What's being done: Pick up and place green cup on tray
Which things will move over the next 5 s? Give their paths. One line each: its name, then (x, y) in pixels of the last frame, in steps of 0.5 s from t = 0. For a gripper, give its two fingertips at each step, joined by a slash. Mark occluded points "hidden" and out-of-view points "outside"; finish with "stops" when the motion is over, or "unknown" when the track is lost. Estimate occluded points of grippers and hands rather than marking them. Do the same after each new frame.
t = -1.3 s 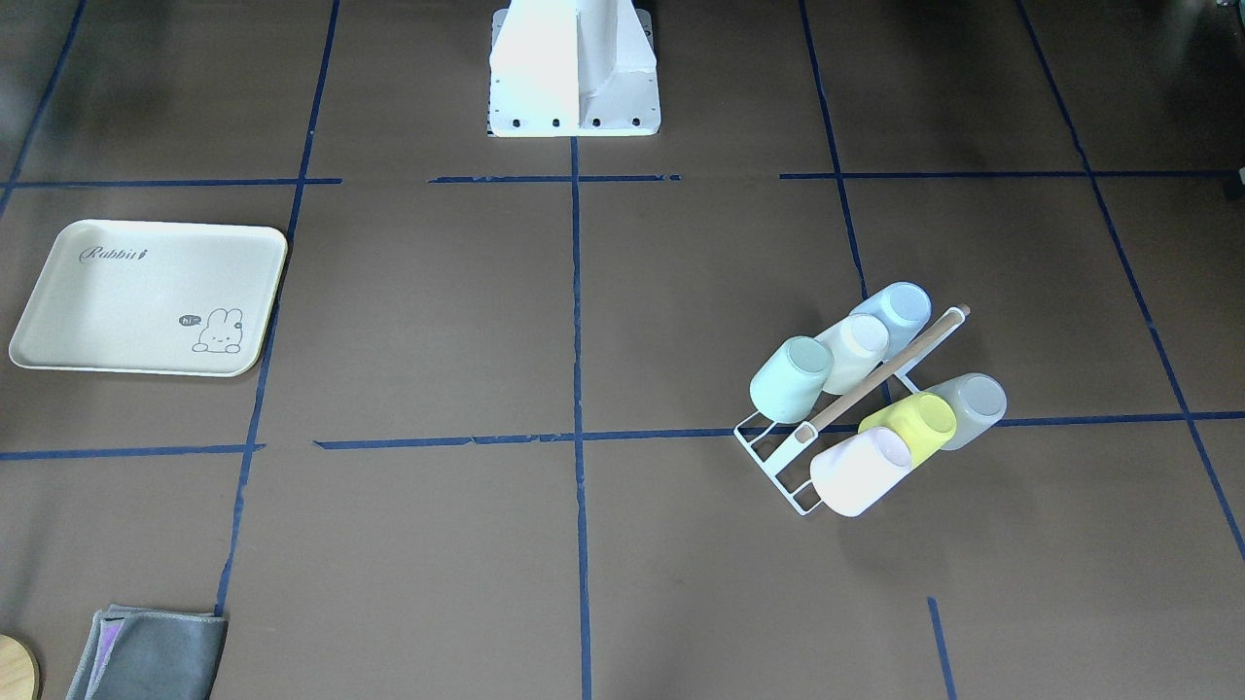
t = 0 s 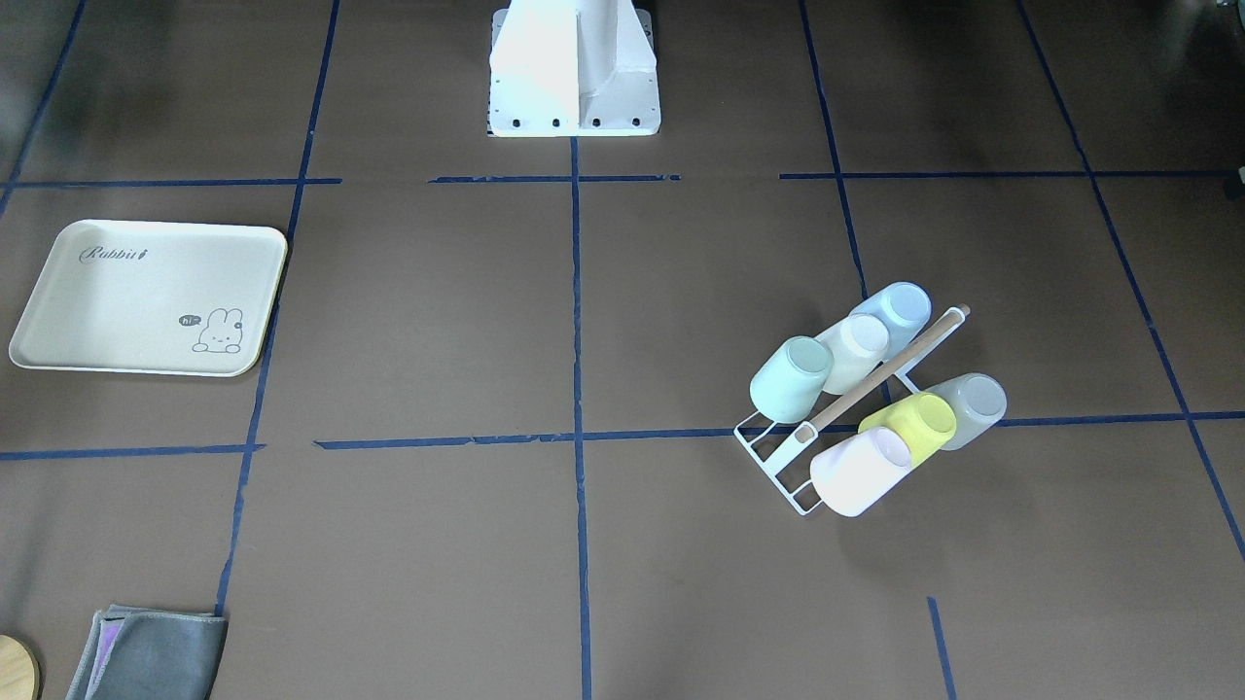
white rabbit tray: (150, 296) (150, 296) (150, 296) (150, 296) (150, 296) (150, 296) (149, 293) (147, 289) (200, 286) (284, 282) (395, 288)
robot's left gripper: outside/(1226, 193) outside/(1225, 196) outside/(1222, 204) outside/(1197, 217) outside/(1188, 219) outside/(1190, 223) stops
robot's right gripper: outside outside outside (40, 294)/outside (60, 294)/outside (66, 285)/(7, 289) (59, 289)/(24, 291) (44, 291)/(38, 291) (70, 287)/(66, 287) (164, 285)/(161, 286) (306, 289)/(303, 289)

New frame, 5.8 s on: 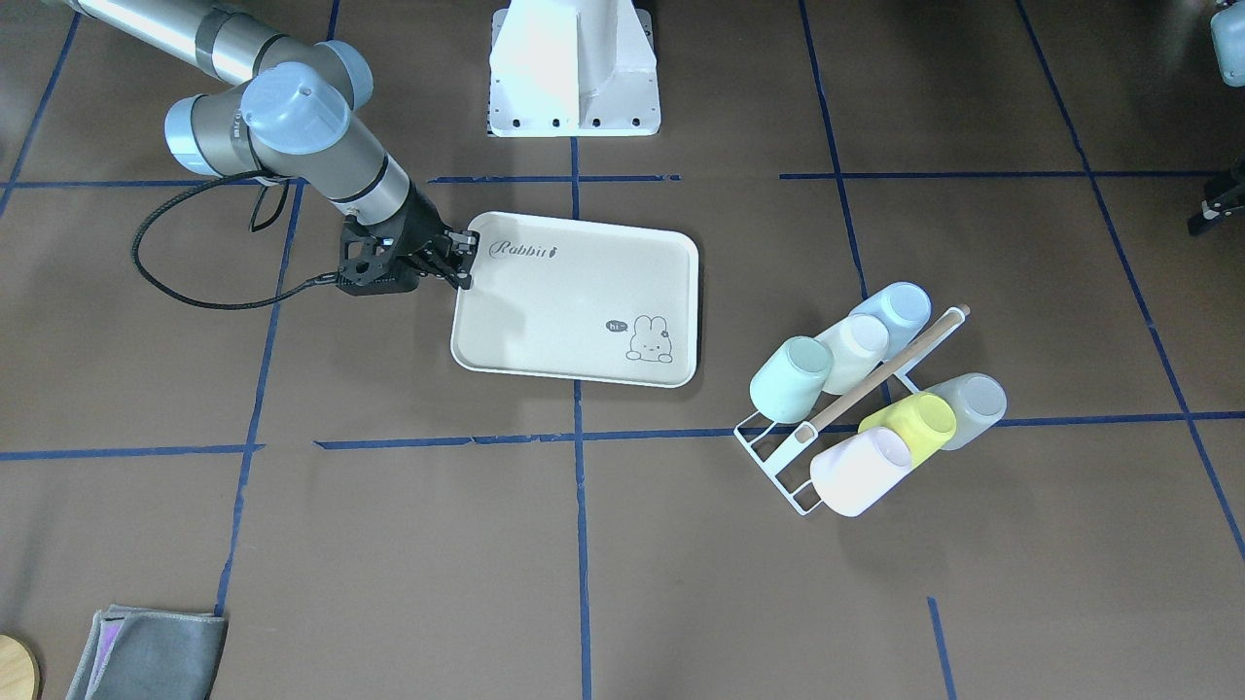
robot's left gripper: outside/(1191, 231) outside/(1191, 231) outside/(1191, 231) outside/(1190, 232) outside/(1188, 253) (1218, 311)/(1128, 271) (1098, 343)/(1003, 295) (932, 334)/(859, 293) (810, 320)/(786, 285) (742, 361)/(759, 327) (748, 369)/(784, 330)
robot's right gripper: (467, 285)/(464, 285) (483, 278)/(479, 278) (474, 284)/(471, 284) (467, 287)/(458, 287) (465, 276)/(415, 279) (389, 266)/(324, 264) (265, 290)/(192, 287) (133, 306)/(44, 307) (36, 301)/outside outside outside

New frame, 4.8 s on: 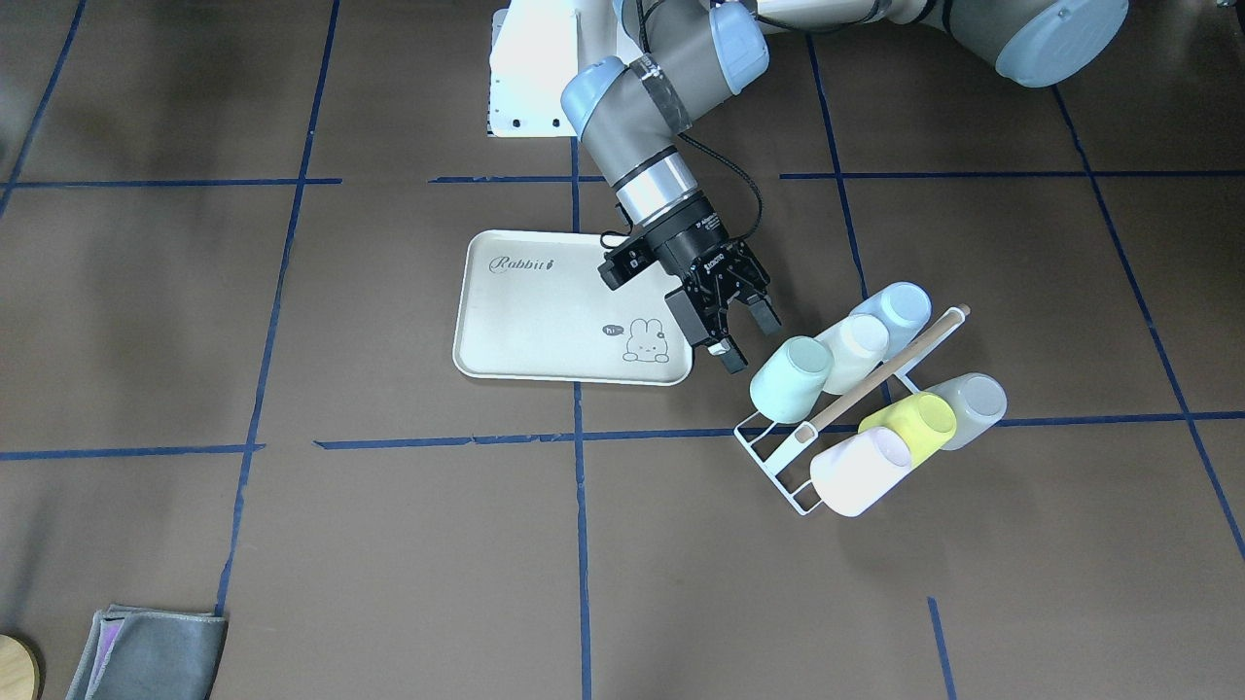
green cup: (790, 379) (790, 379) (790, 379) (793, 382) (795, 385) (789, 383) (790, 382) (791, 382) (793, 381) (807, 365) (819, 343)
robot's left gripper: (743, 370)/(774, 334) (748, 366)/(788, 325) (731, 372)/(775, 331) (735, 383)/(780, 342) (749, 403)/(793, 361) (758, 415)/(801, 373) (765, 418)/(807, 377) (773, 415)/(813, 375) (780, 413)/(815, 378) (784, 406)/(813, 378) (813, 368)/(840, 343)

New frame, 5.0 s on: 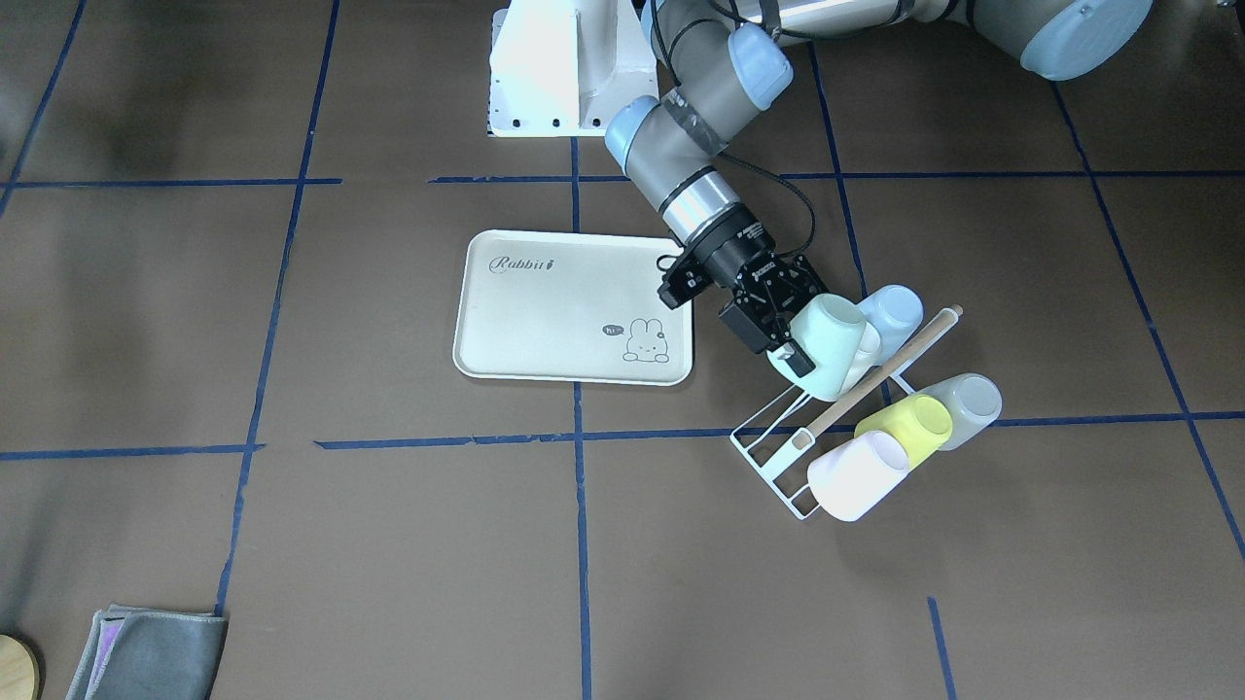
green cup: (823, 346) (774, 315) (725, 284) (681, 270) (642, 278) (603, 287) (583, 291) (576, 292) (571, 292) stops
robot's left gripper: (812, 372)/(838, 347) (821, 314)/(844, 297) (757, 282)/(747, 282) (671, 293)/(626, 291) (613, 286)/(561, 271) (605, 304)/(557, 286) (605, 314)/(559, 296) (594, 310)/(551, 292) (588, 311)/(545, 293) stops

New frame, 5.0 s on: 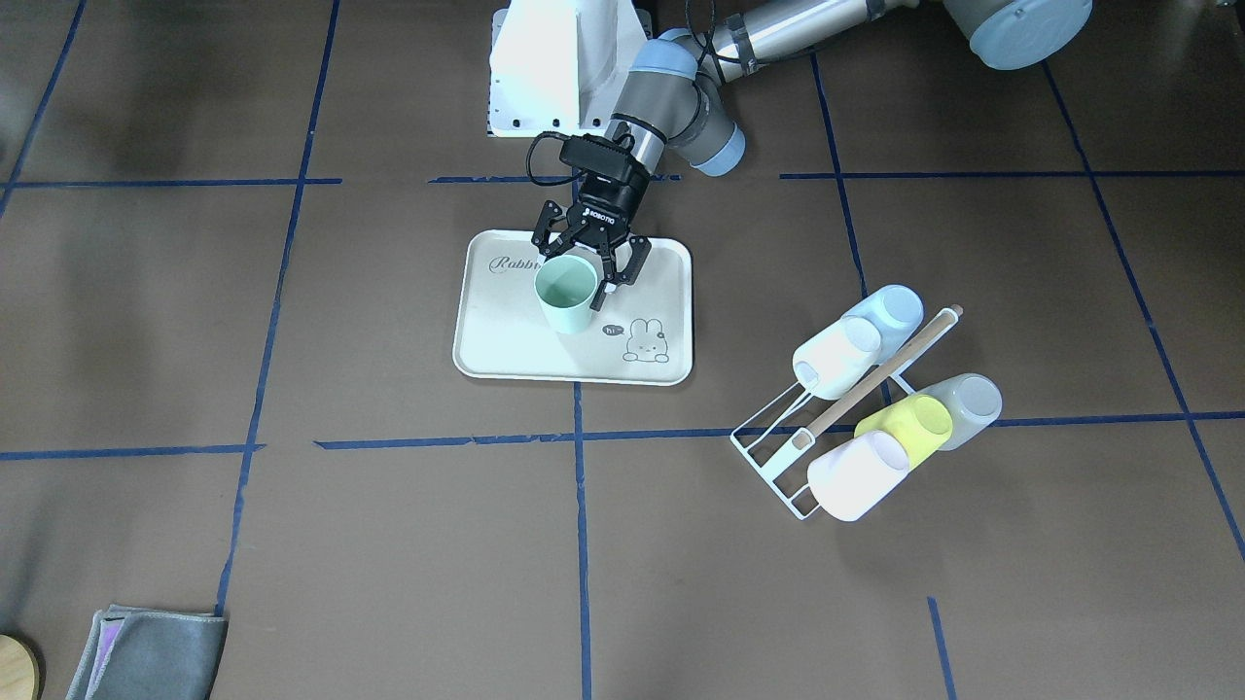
robot's left gripper: (590, 310)/(541, 289) (591, 309)/(541, 288) (592, 309)/(543, 288) (597, 306)/(540, 281) (581, 275)/(520, 247) (577, 219)/(506, 189) (637, 242)/(557, 219) (734, 296)/(640, 285) (832, 355)/(734, 349) (952, 379)/(855, 373) (1081, 332)/(993, 327)

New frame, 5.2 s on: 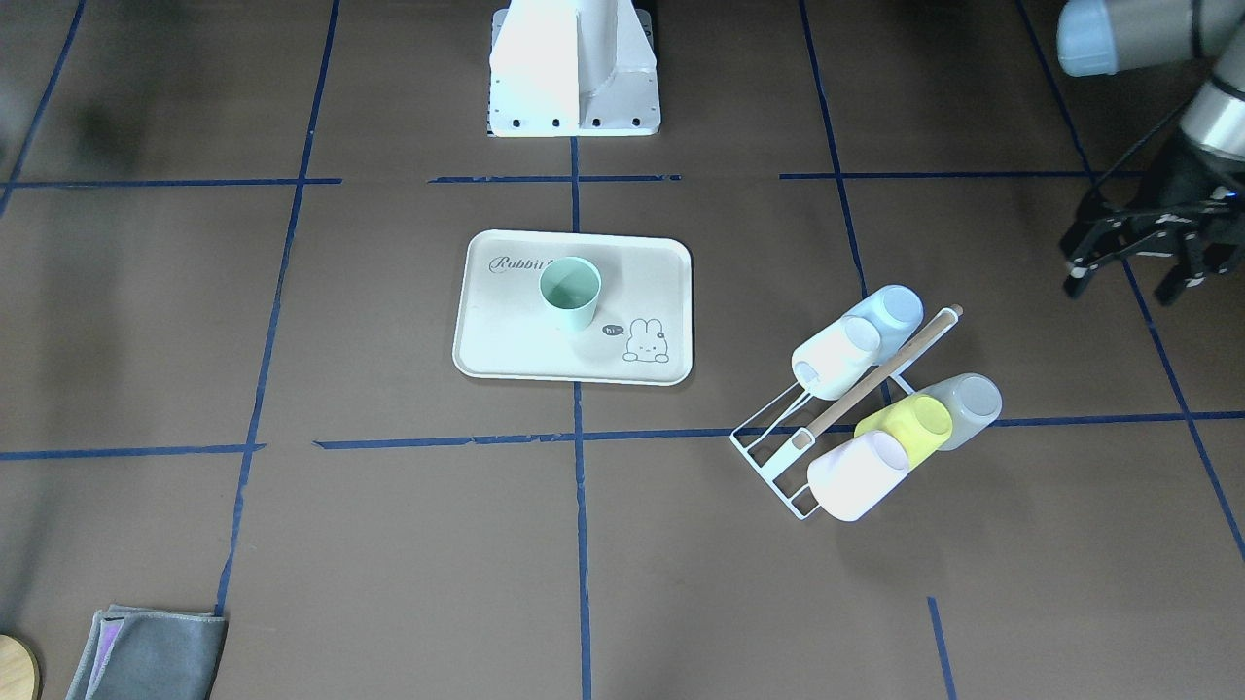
robot's left gripper: (1153, 304)/(1068, 297) outside/(1228, 249) outside outside outside outside/(1241, 183) outside outside outside outside outside/(1243, 243)

